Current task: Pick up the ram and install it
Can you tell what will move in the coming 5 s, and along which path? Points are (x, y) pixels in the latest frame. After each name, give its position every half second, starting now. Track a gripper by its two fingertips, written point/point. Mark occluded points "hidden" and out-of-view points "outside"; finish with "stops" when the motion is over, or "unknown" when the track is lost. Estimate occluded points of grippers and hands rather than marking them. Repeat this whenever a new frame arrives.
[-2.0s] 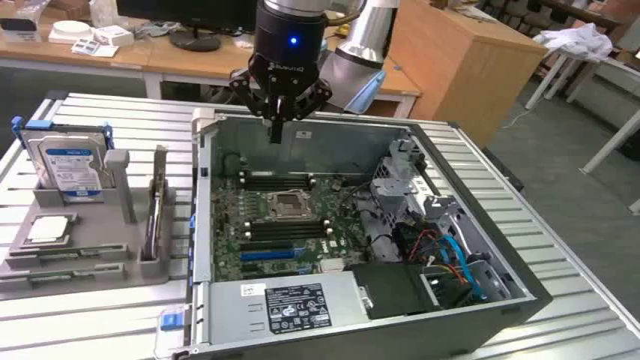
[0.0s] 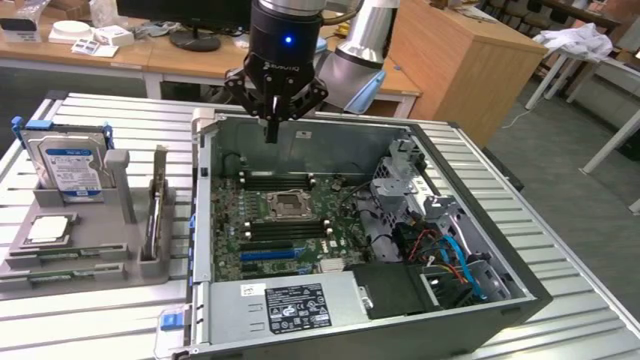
gripper: (270, 139)/(270, 139) (268, 139)/(268, 139) (266, 138)/(266, 138) (264, 138)/(263, 138) (261, 138)/(261, 138) (258, 138)/(258, 138) (255, 138)/(254, 138) (251, 138)/(251, 138) (248, 138)/(247, 138) (244, 137)/(244, 137) (240, 137)/(240, 137)

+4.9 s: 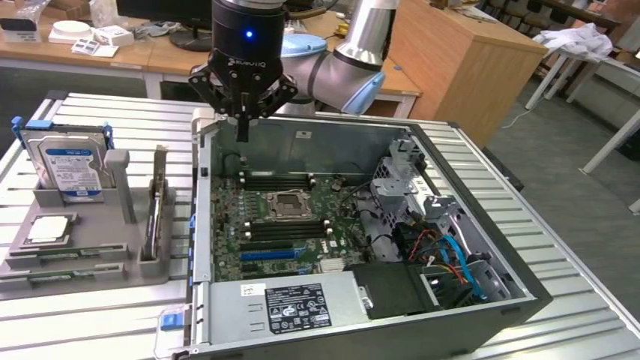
gripper: (241, 137)/(241, 137) (238, 137)/(237, 137) (234, 137)/(233, 137) (230, 137)/(230, 137) (227, 137)/(226, 137) (223, 136)/(222, 136) (219, 136)/(219, 136) (215, 136)/(214, 136) (210, 136)/(210, 136) (206, 136)/(206, 136) (203, 135)/(202, 135)

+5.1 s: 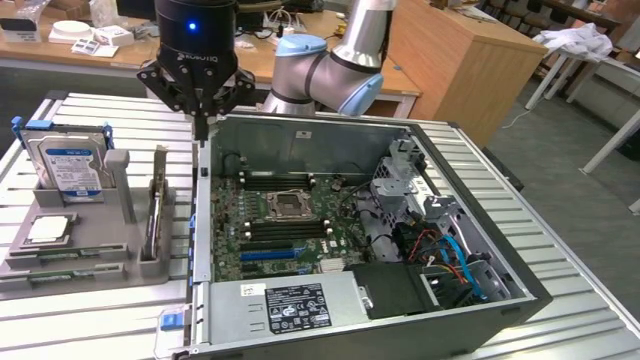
gripper: (202, 135)/(201, 135) (198, 135)/(198, 135) (194, 135)/(194, 135) (190, 135)/(190, 135) (187, 135)/(186, 135) (183, 135)/(182, 135) (179, 134)/(179, 134) (175, 134)/(175, 134) (171, 134)/(171, 134) (168, 134)/(167, 134) (164, 134)/(163, 134)

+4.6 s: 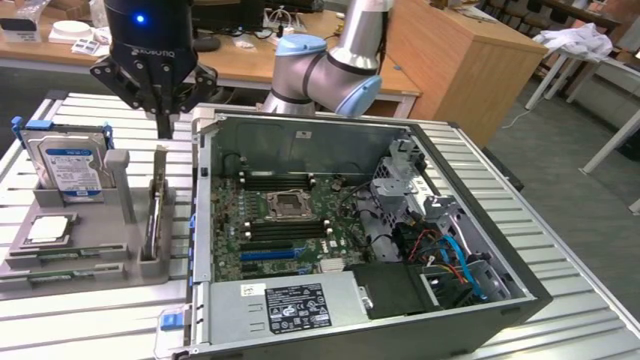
gripper: (167, 134)/(167, 134) (163, 134)/(162, 134) (160, 133)/(159, 133) (156, 133)/(156, 133) (153, 133)/(152, 133) (149, 133)/(149, 133) (146, 133)/(146, 133) (142, 133)/(141, 133) (137, 132)/(137, 132) (133, 132)/(132, 132) (128, 132)/(128, 132)

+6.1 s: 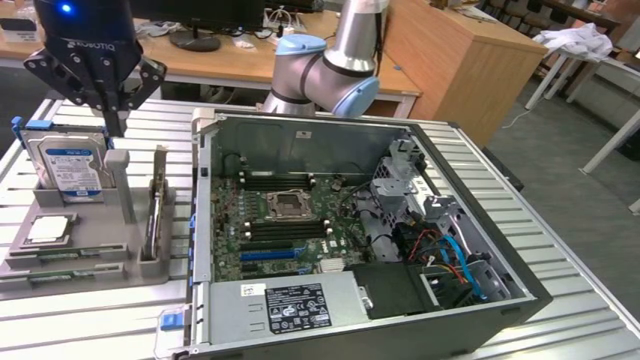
gripper: (119, 132)/(118, 131) (115, 131)/(114, 131) (110, 131)/(110, 131) (106, 131)/(105, 131) (100, 131)/(99, 131) (94, 130)/(93, 130) (88, 130)/(88, 130) (82, 130)/(82, 130) (76, 130)/(76, 130) (68, 129)/(68, 129) (63, 129)/(62, 129)

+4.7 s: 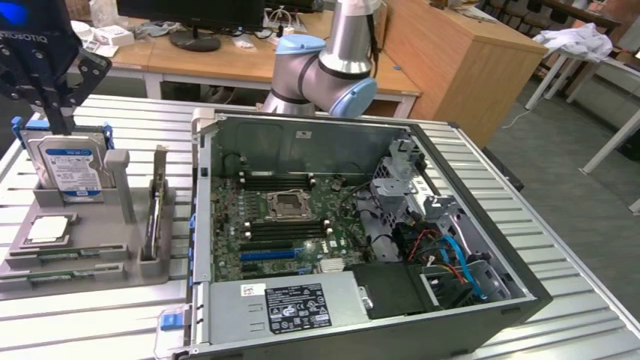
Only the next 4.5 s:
gripper: (66, 129)/(65, 129) (60, 129)/(60, 129) (56, 129)/(55, 129) (55, 129)/(55, 129) (55, 129)/(54, 129) (54, 130)/(54, 130) stops

